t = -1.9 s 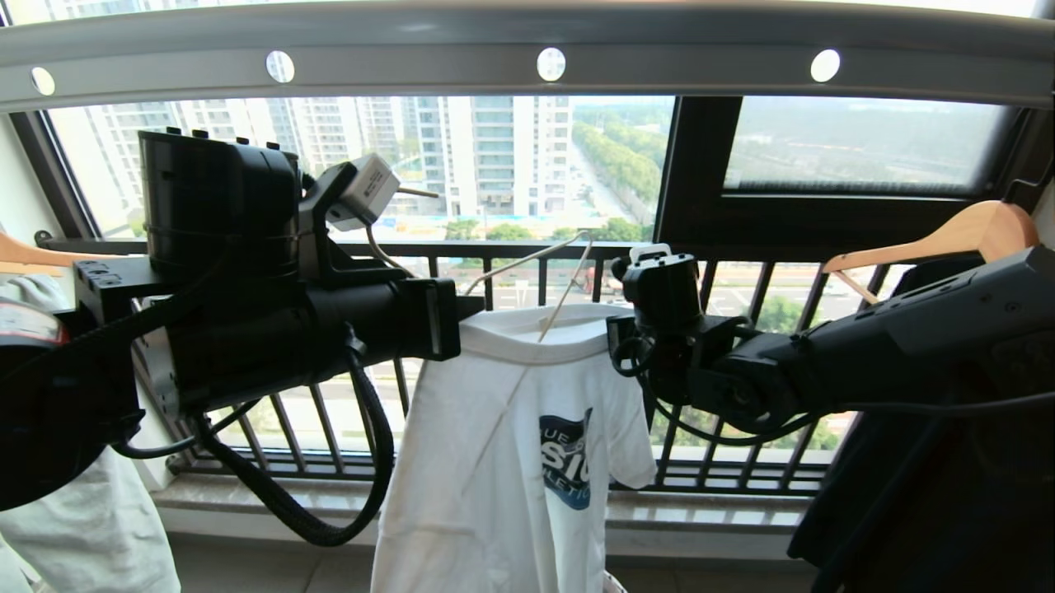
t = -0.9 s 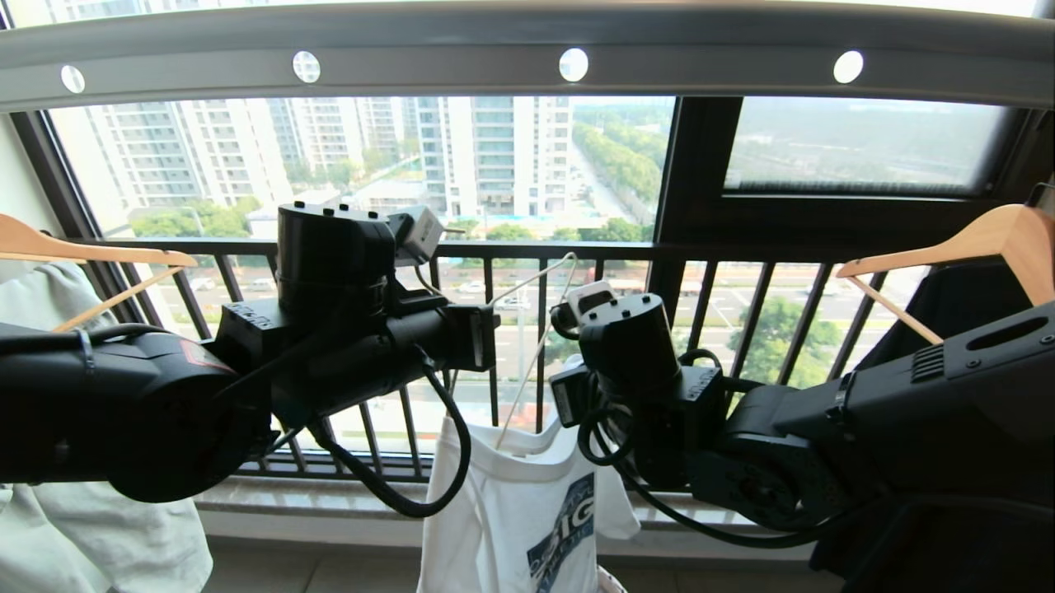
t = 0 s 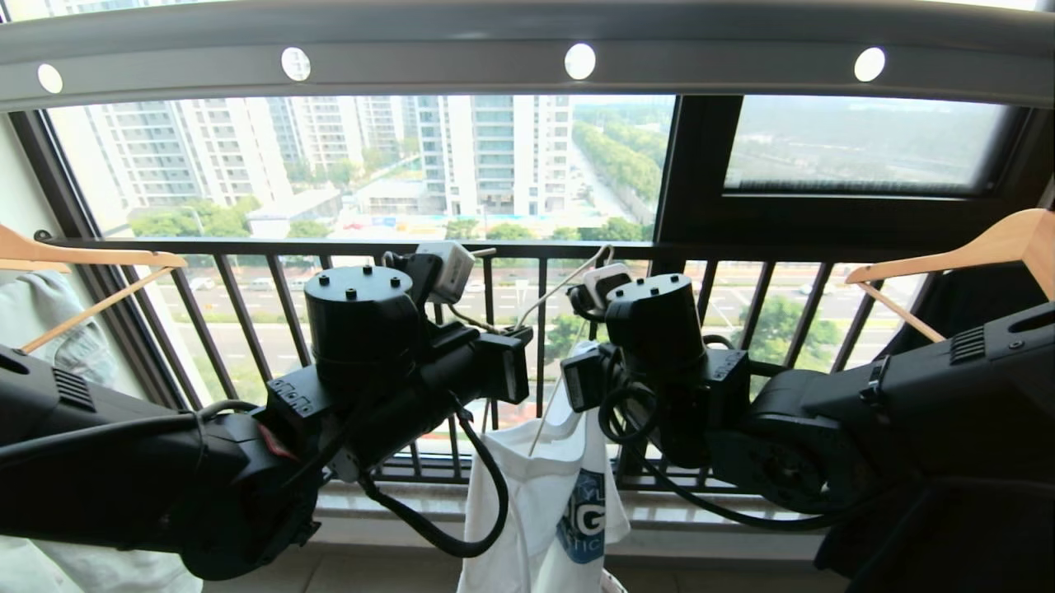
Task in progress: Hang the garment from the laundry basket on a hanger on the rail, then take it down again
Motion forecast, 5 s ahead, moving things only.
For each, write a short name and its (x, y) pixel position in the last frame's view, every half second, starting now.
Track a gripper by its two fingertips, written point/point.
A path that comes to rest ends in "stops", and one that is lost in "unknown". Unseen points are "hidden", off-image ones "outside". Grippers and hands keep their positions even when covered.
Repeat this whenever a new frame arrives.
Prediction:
white printed T-shirt: (544, 507) (565, 502) (587, 496) (606, 492) (597, 508) (588, 523) (579, 537) (574, 534) (568, 532) (563, 537) (562, 556)
white wire hanger: (531, 372) (521, 364) (512, 357) (502, 350) (493, 367) (483, 383) (474, 397) (471, 396) (468, 396) (465, 394) (462, 391)
robot's left gripper: (525, 324)/(530, 324) (506, 319)/(511, 320) (506, 290)/(511, 292) (496, 307)/(501, 309) (494, 309)/(498, 310) (494, 344)/(499, 345) (480, 345)/(484, 346) (476, 342)/(480, 343) (476, 342)/(480, 343) (471, 340)/(475, 341) (466, 336)/(471, 337)
robot's right gripper: (590, 352)/(591, 351) (618, 346)/(620, 345) (588, 368)/(590, 367) (601, 360)/(603, 359) (597, 384)/(599, 384) (589, 408)/(591, 407) (589, 423)/(590, 422) (571, 439)/(599, 423) (565, 454)/(610, 423) (572, 443)/(614, 401) (574, 455)/(609, 405)

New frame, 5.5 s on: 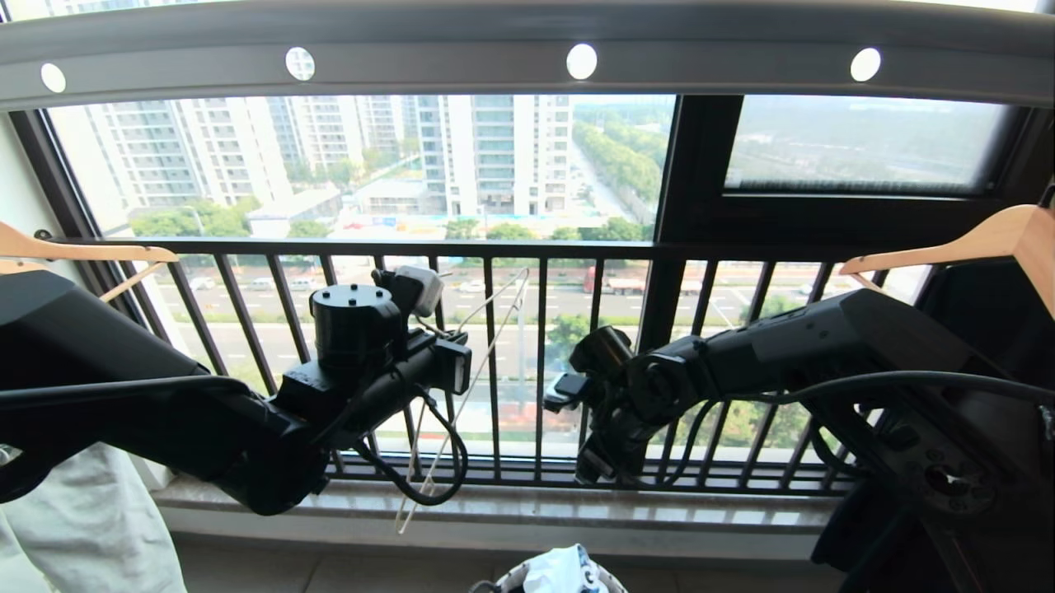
white wire hanger: (458, 387) (447, 417) (425, 450) (373, 455) (285, 423) (188, 381) (195, 338) (220, 329) (126, 355) (47, 348) (66, 331)
robot's left gripper: (461, 331)/(466, 332) (461, 354)/(465, 356) (460, 372)/(464, 374) (414, 378)/(420, 381) (294, 416)/(300, 419) (188, 298)/(195, 299) (234, 234)/(241, 234) (278, 225)/(284, 225) (148, 257)/(157, 257) (20, 249)/(31, 248) (14, 258)/(25, 256)
robot's right gripper: (584, 477)/(617, 426) (618, 473)/(632, 459) (680, 433)/(681, 432) (690, 412)/(692, 411) (682, 421)/(684, 420) (682, 421)/(683, 420) (681, 421)/(682, 419) (679, 423)/(680, 422) (676, 427)/(677, 426) (673, 436)/(675, 435) (671, 422)/(673, 421)

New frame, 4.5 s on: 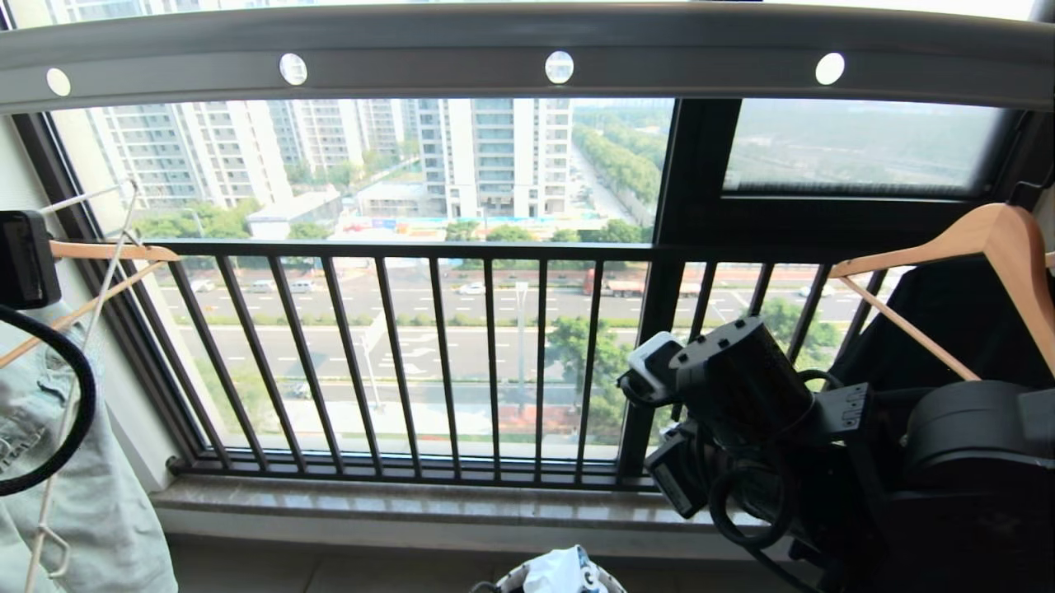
white wire hanger: (46, 349) (65, 332) (83, 315) (114, 296) (142, 288) (136, 281) (139, 274) (148, 274) (157, 275) stops
robot's left gripper: (28, 250)/(39, 249) (12, 262)/(23, 261) (66, 226)/(75, 224) (107, 198)/(115, 196) (131, 207)/(139, 206) (121, 203)/(129, 202) (126, 197)/(133, 196) (151, 208)/(158, 207) (145, 202)/(152, 201) (152, 202)/(159, 201) (145, 189)/(152, 188)

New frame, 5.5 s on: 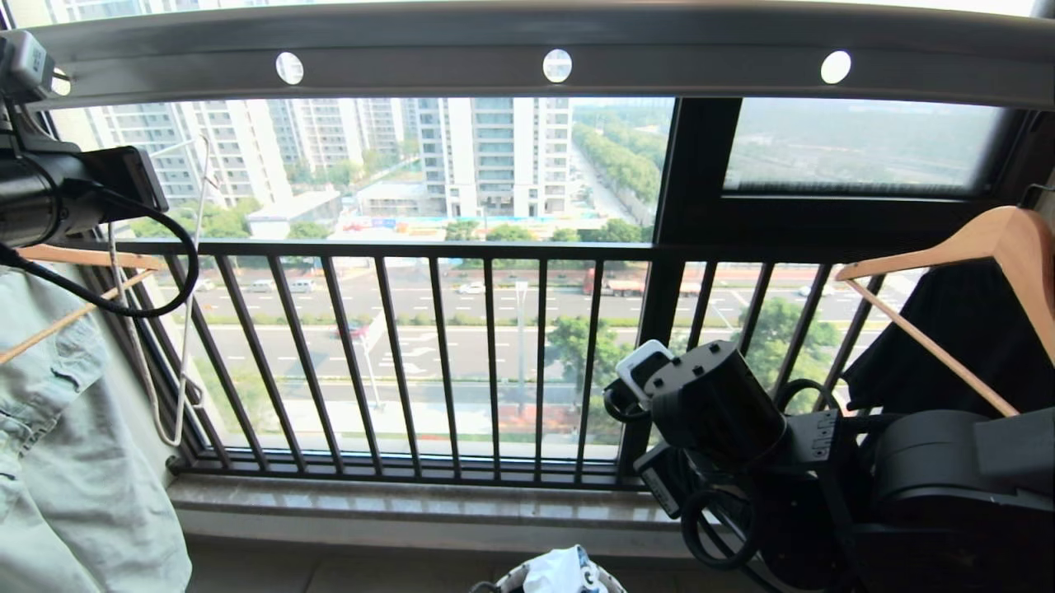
white wire hanger: (157, 269) (177, 261) (195, 257) (198, 269) (170, 274) (147, 278) (142, 279) (136, 280) (148, 276) (172, 261) (171, 258)
robot's left gripper: (142, 191)/(149, 189) (139, 191)/(146, 190) (189, 186)/(195, 185) (195, 202)/(201, 201) (189, 209)/(207, 206) (144, 209)/(212, 197) (100, 192)/(198, 175) (81, 172)/(149, 164) (130, 161)/(134, 161) (117, 178)/(120, 178) outside
robot's right gripper: (673, 430)/(675, 429) (674, 430)/(675, 429) (672, 432)/(674, 431) (673, 432)/(674, 431) (673, 433)/(674, 431) (673, 434)/(675, 433) (674, 433)/(675, 432) (674, 434)/(675, 433) (674, 436)/(675, 435) (755, 413)/(756, 412) (1012, 447)/(1014, 446)

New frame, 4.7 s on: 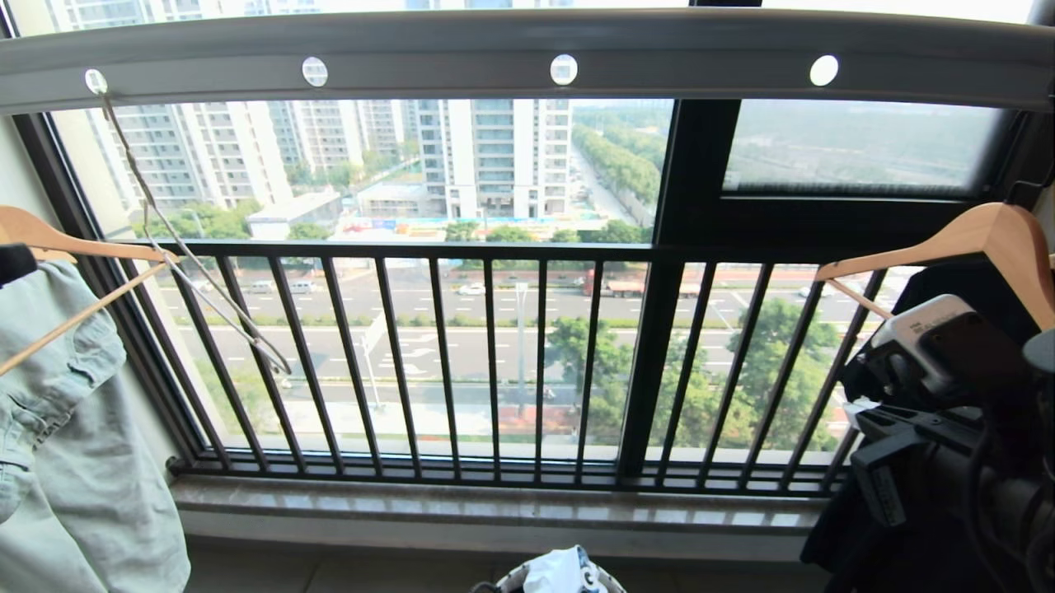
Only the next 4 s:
white wire hanger: (185, 252) (164, 262) (160, 272) (126, 280) (139, 275) (159, 264) (155, 264) (143, 267) (132, 273)
robot's left gripper: (39, 245)/(40, 245) outside outside outside outside outside outside stops
robot's right gripper: (852, 414)/(854, 413) outside outside outside outside stops

